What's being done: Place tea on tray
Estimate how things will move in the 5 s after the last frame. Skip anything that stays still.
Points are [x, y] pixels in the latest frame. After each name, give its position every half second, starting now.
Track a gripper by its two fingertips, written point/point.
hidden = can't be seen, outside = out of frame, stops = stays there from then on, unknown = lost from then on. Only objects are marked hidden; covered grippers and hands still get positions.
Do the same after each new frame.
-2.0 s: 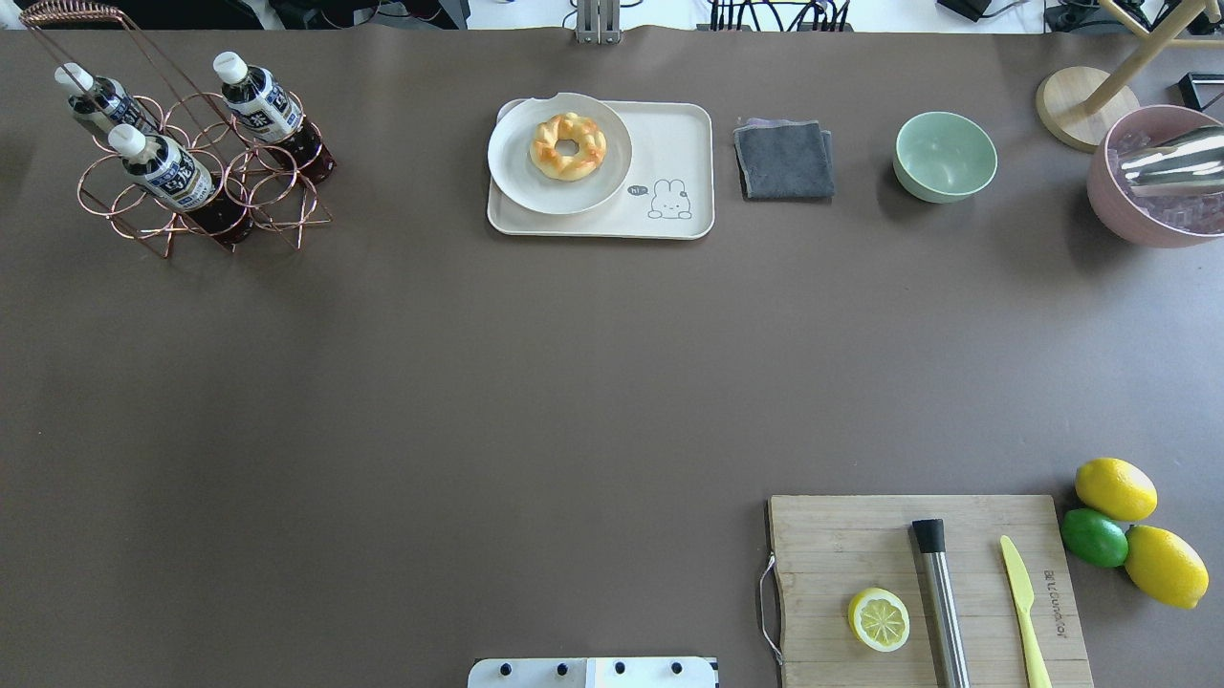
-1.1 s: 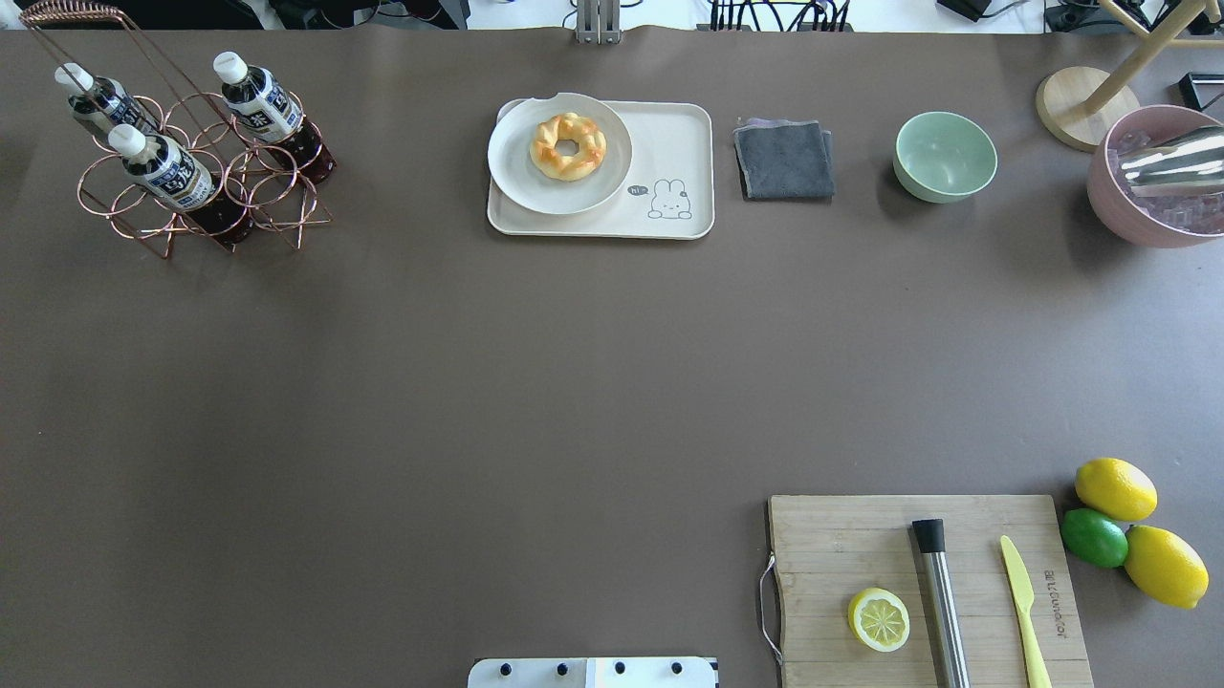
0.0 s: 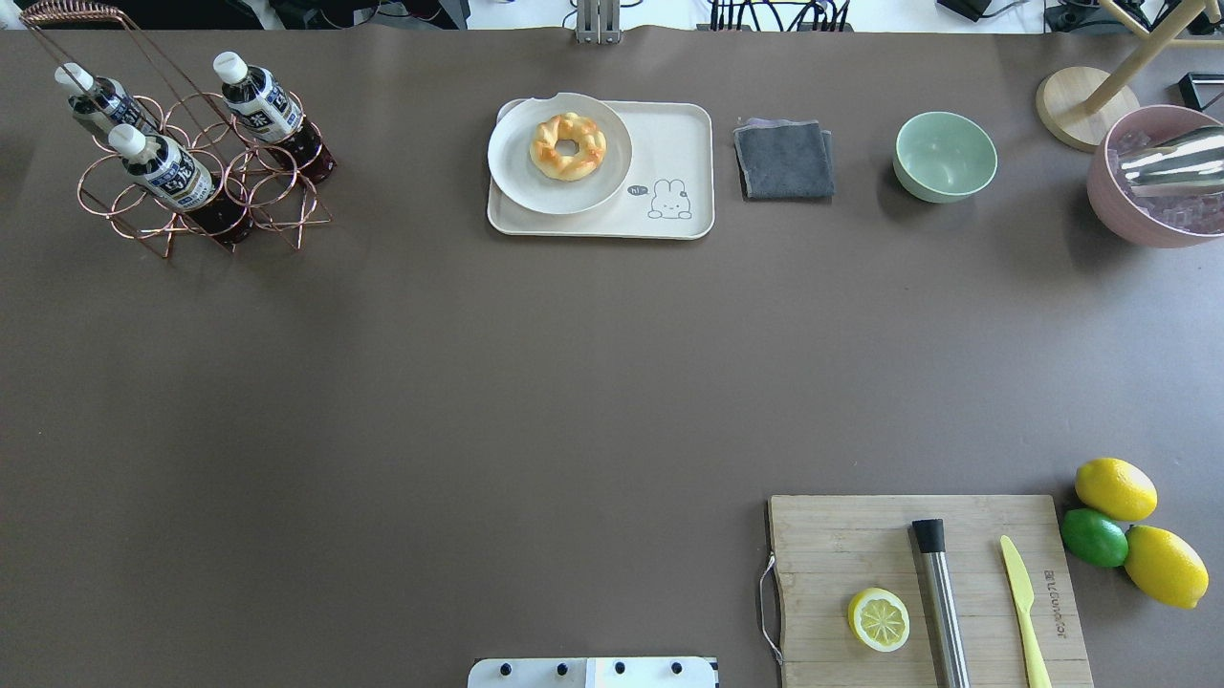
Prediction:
tea bottle with white cap: [186, 187] [186, 187] [186, 187] [186, 187] [186, 187] [186, 187] [186, 187] [186, 187] [186, 187] [186, 187] [169, 162]
robot's left gripper: outside outside outside/[0, 87] outside/[22, 79] [7, 104]/[81, 111] [59, 136]/[132, 149] [76, 125]/[145, 137] [95, 138]/[157, 149] [110, 137]/[163, 147] [131, 132]/[157, 137] [93, 82]/[120, 86]

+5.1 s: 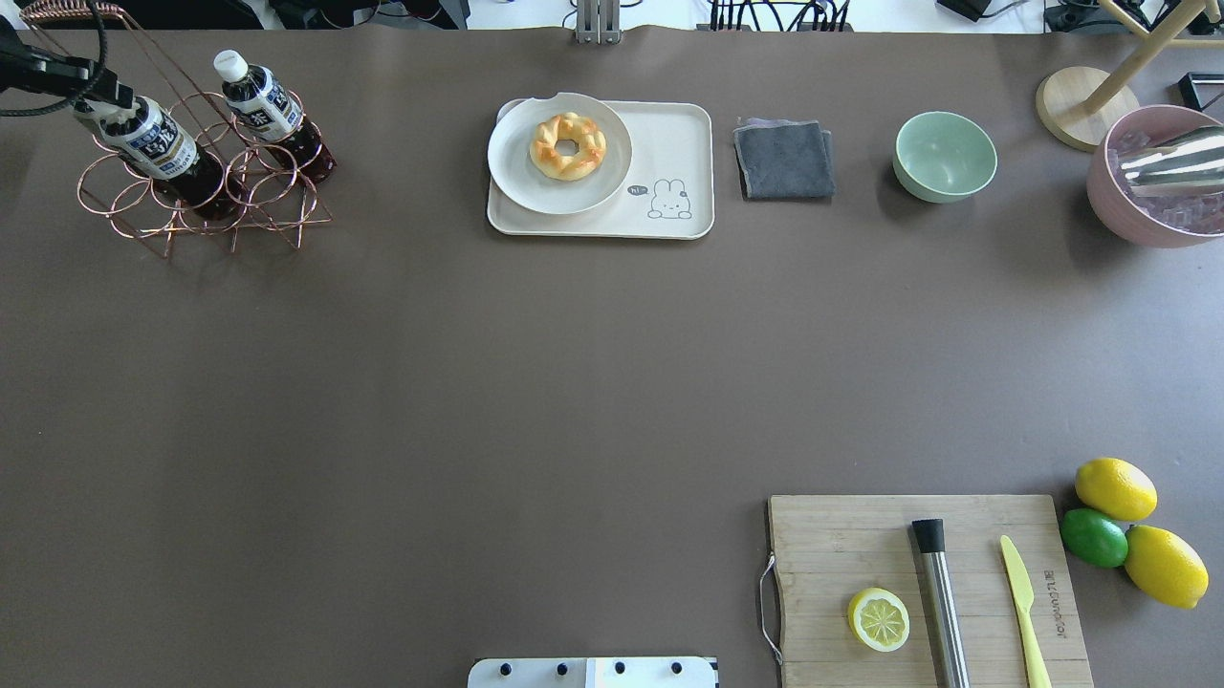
tea bottle with white cap: [165, 155] [129, 132] [163, 147] [309, 221] [455, 296] [550, 347] [614, 385] [601, 388] stops
robot's left gripper: [71, 63]/[98, 66] outside/[0, 12] [60, 53]/[92, 57] [305, 160]/[338, 165] [491, 271]/[524, 277] [600, 332]/[632, 340] [593, 340]/[624, 349] [586, 343]/[616, 352] [562, 329]/[629, 348] [546, 286]/[633, 307] [495, 217]/[578, 237]

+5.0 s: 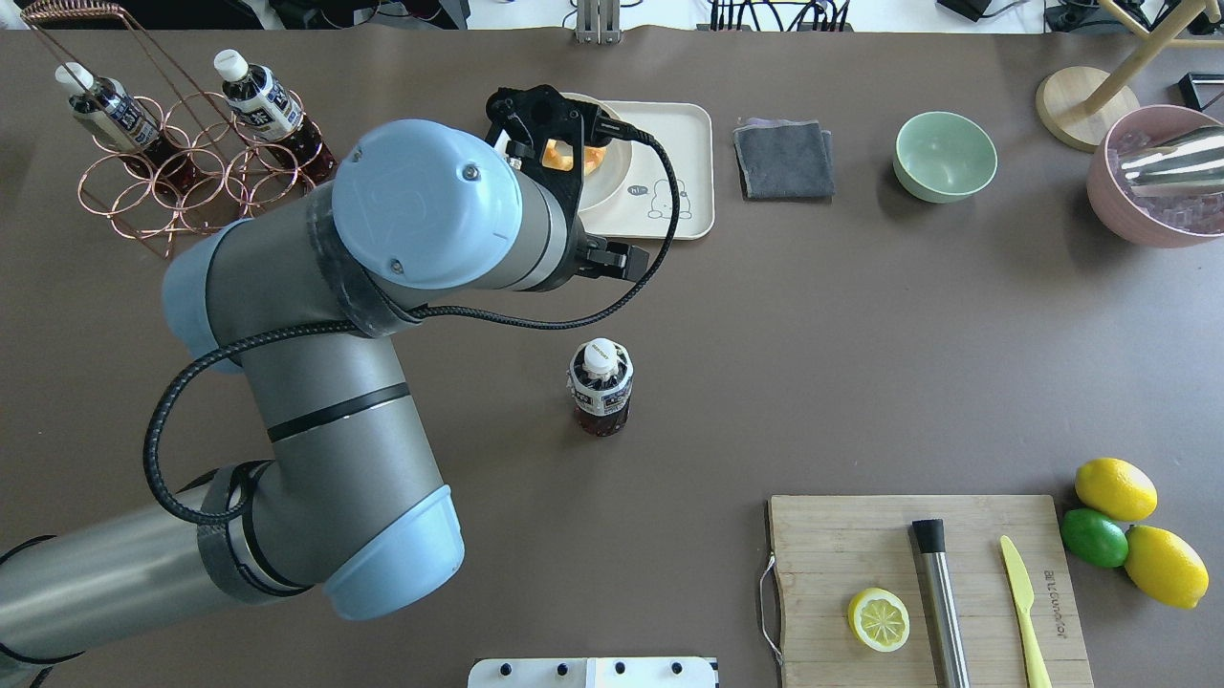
robot's left gripper: [497, 218]/[581, 238] [358, 156]/[438, 167] [59, 99]/[145, 119] outside outside outside outside outside outside outside outside
robot's right gripper: outside outside outside [1054, 108]/[1136, 116] [772, 157]/[861, 169] [615, 235]/[708, 240] [573, 296]/[664, 296] [562, 311]/[647, 310] [567, 326]/[646, 323] [560, 338]/[639, 337] [563, 350]/[631, 348]

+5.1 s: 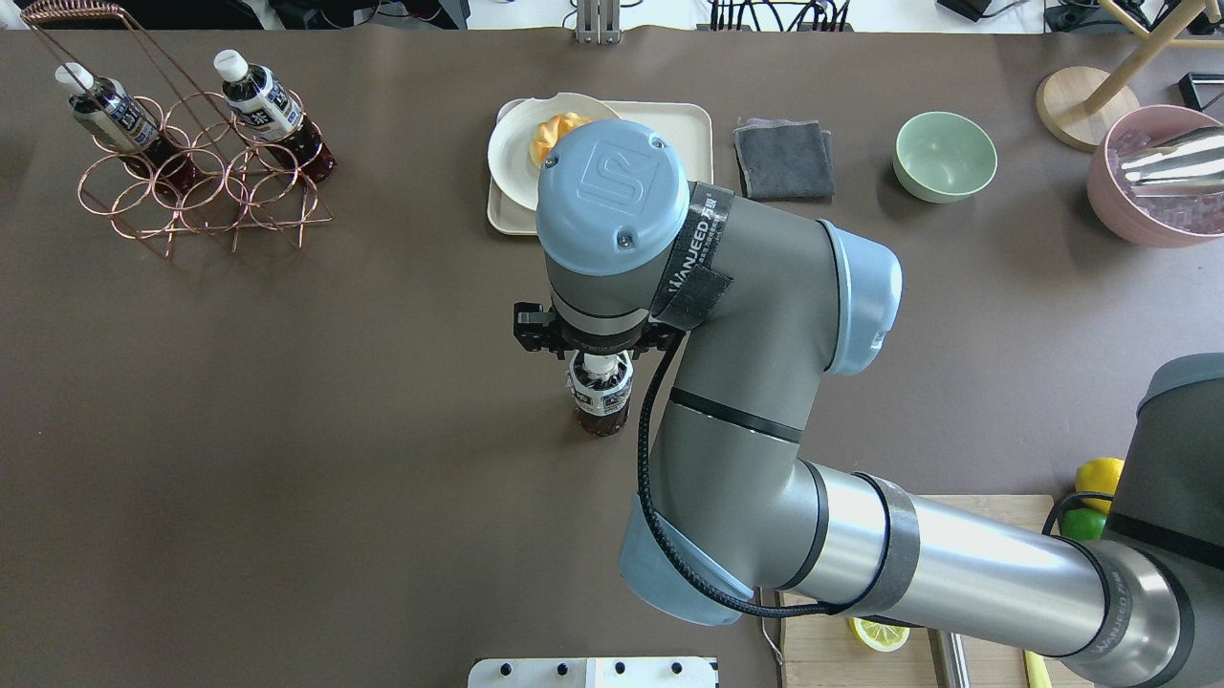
tea bottle with white cap: [600, 388] [602, 388] [604, 386] [624, 348] [673, 216] [685, 125] stops
robot's right gripper: [563, 353]/[630, 352] [578, 357]/[629, 357] [590, 346]/[623, 346] [652, 236]/[686, 234] [695, 107]/[727, 105] [675, 64]/[703, 63] [669, 75]/[696, 74] [669, 81]/[697, 79] [644, 65]/[714, 61] [636, 54]/[719, 52] [812, 83]/[901, 77]

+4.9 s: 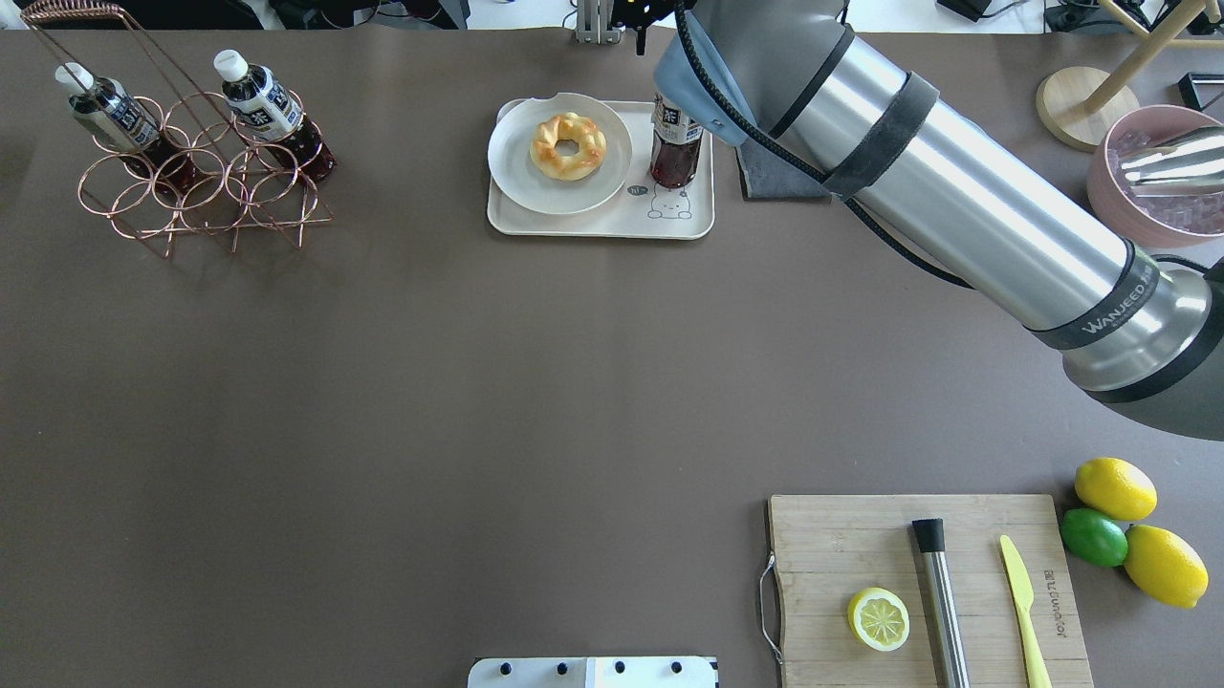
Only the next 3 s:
robot's right gripper: [733, 71]/[821, 68] [1010, 131]/[1104, 117] outside outside outside outside outside

